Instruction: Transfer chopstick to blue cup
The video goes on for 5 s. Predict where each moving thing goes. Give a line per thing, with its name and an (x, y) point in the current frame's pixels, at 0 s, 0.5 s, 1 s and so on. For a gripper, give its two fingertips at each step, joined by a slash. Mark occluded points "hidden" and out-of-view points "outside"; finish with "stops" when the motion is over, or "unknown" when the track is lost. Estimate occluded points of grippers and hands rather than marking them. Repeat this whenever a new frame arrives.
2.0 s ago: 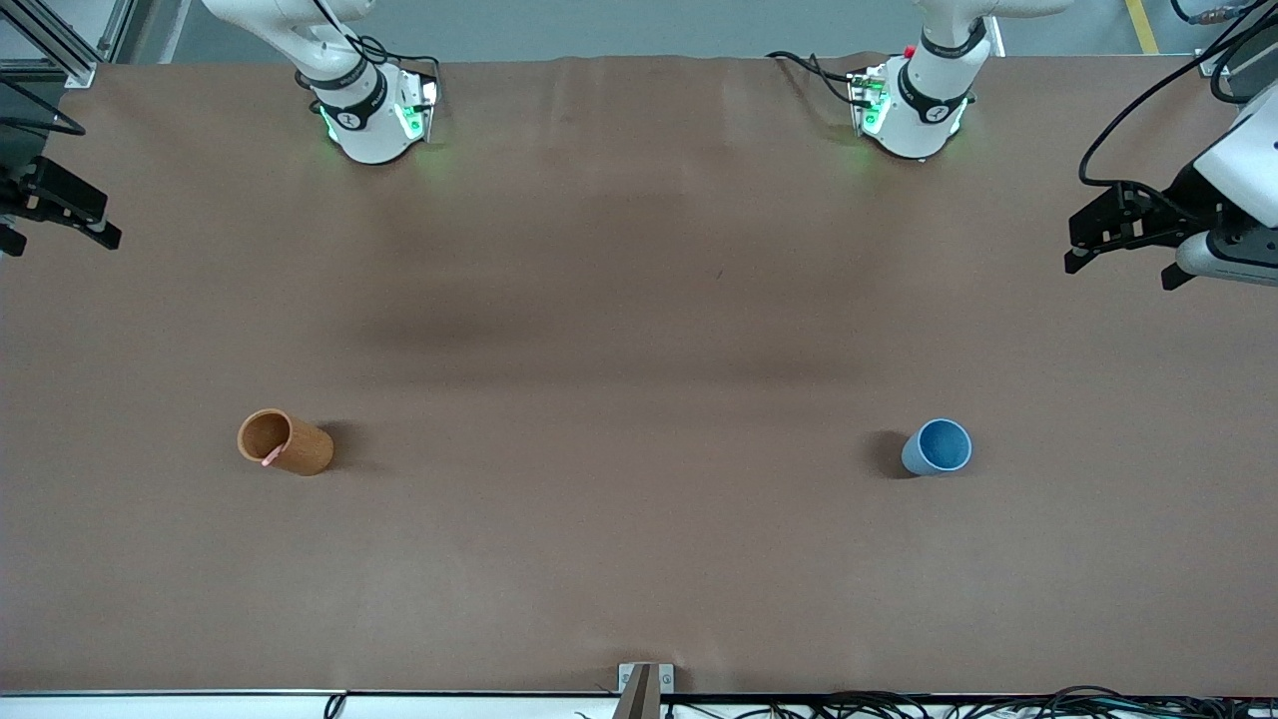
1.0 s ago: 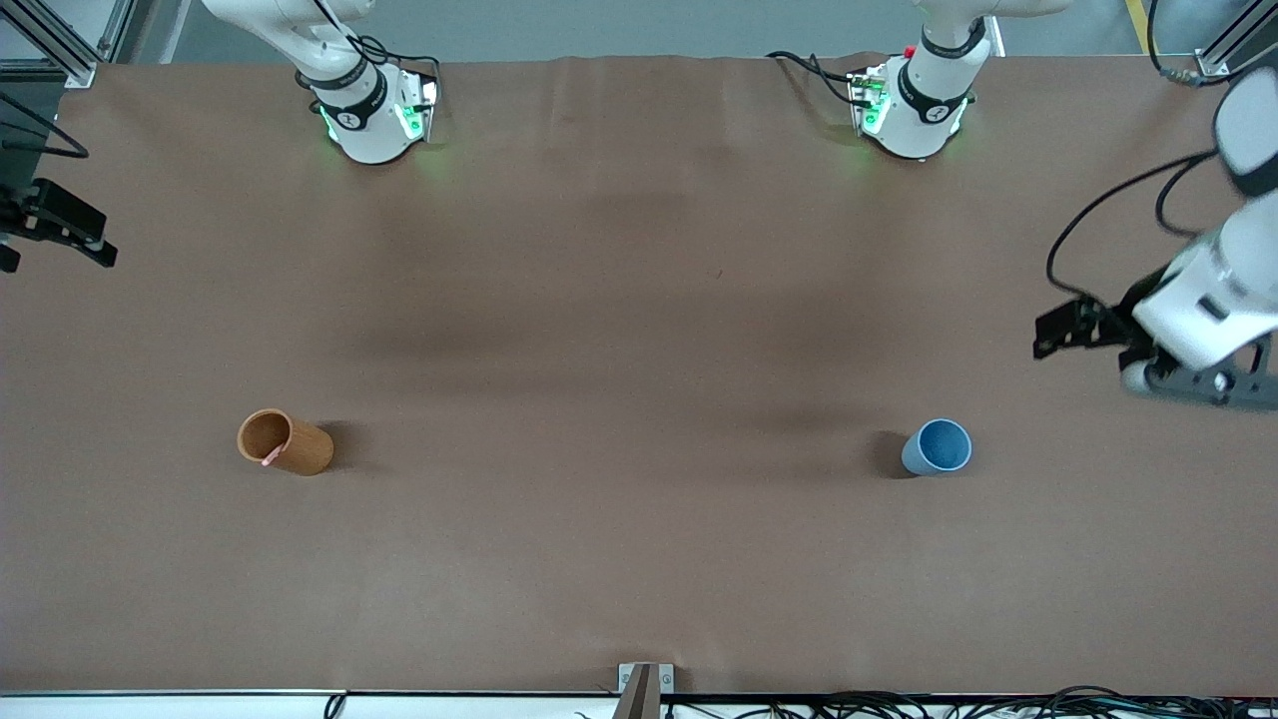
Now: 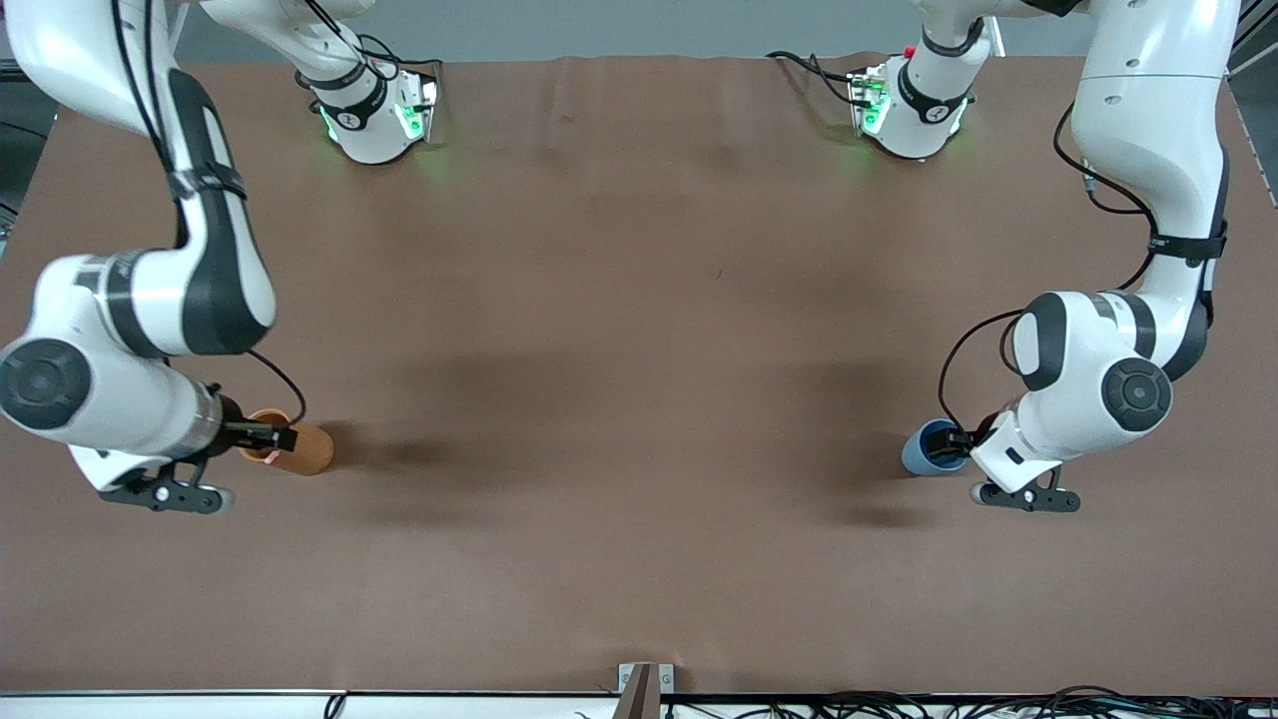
blue cup: (937, 447) (935, 448) (911, 458) (786, 421) (678, 382) (652, 375) stops
pink chopstick: (280, 451) hidden hidden hidden (269, 448) (281, 426) (318, 393) (402, 364) (573, 342) (632, 344) (645, 347)
robot's left gripper: (932, 453)/(988, 459) (937, 453)/(967, 455) (943, 461)/(945, 461) (803, 420)/(805, 420) (679, 363)/(681, 362) (675, 368)/(677, 367) (674, 371)/(681, 369) (697, 390)/(740, 377) (857, 381)/(930, 376) (1039, 313)/(1125, 322) (1046, 279)/(1133, 290)
robot's right gripper: (231, 435)/(284, 442) (252, 453)/(283, 462) (255, 455)/(275, 462) (254, 456)/(266, 461) (231, 461)/(238, 463) (165, 420)/(173, 422) (173, 354)/(181, 356) (360, 336)/(369, 337) (546, 312)/(554, 313) (616, 309)/(623, 311) (633, 317)/(641, 318)

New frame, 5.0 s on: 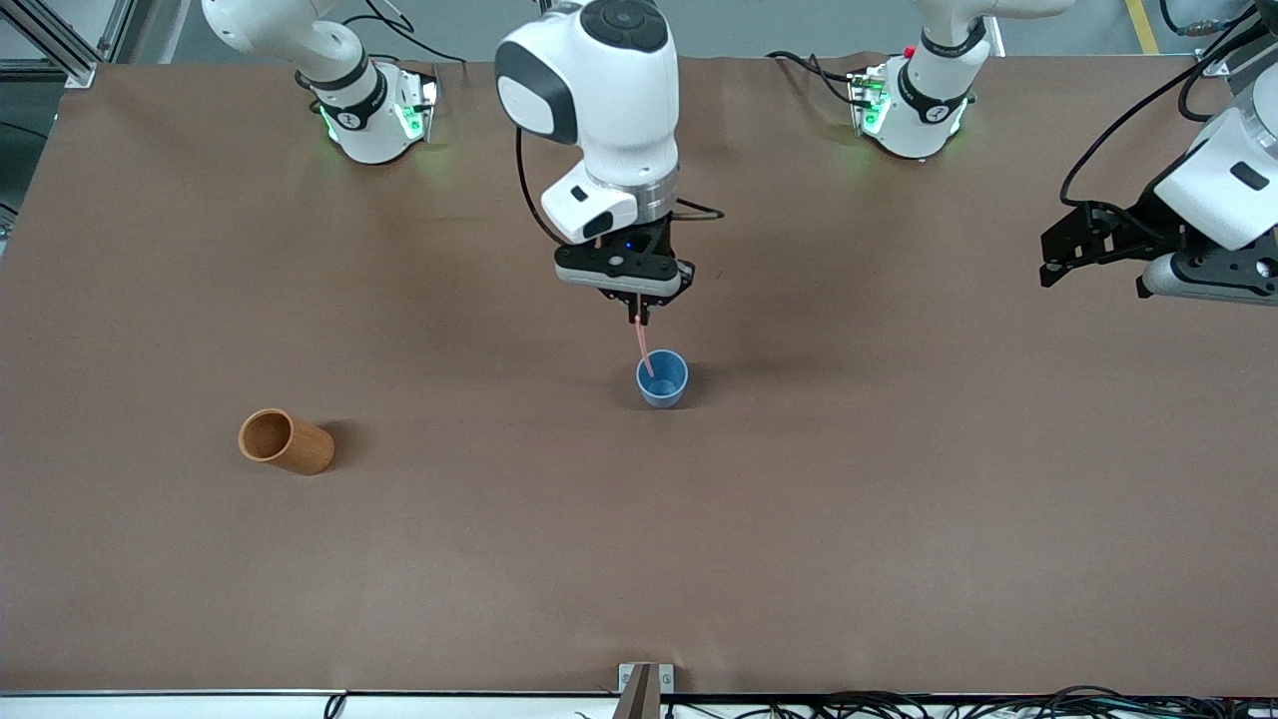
robot's right gripper: (634, 317)/(641, 318) (650, 340)/(657, 341) (641, 347)/(667, 349) (570, 359)/(640, 372) (353, 349)/(431, 366) (172, 303)/(252, 320) (60, 274)/(142, 293) outside/(52, 265) outside/(55, 259) outside/(81, 247) (12, 240)/(103, 239)

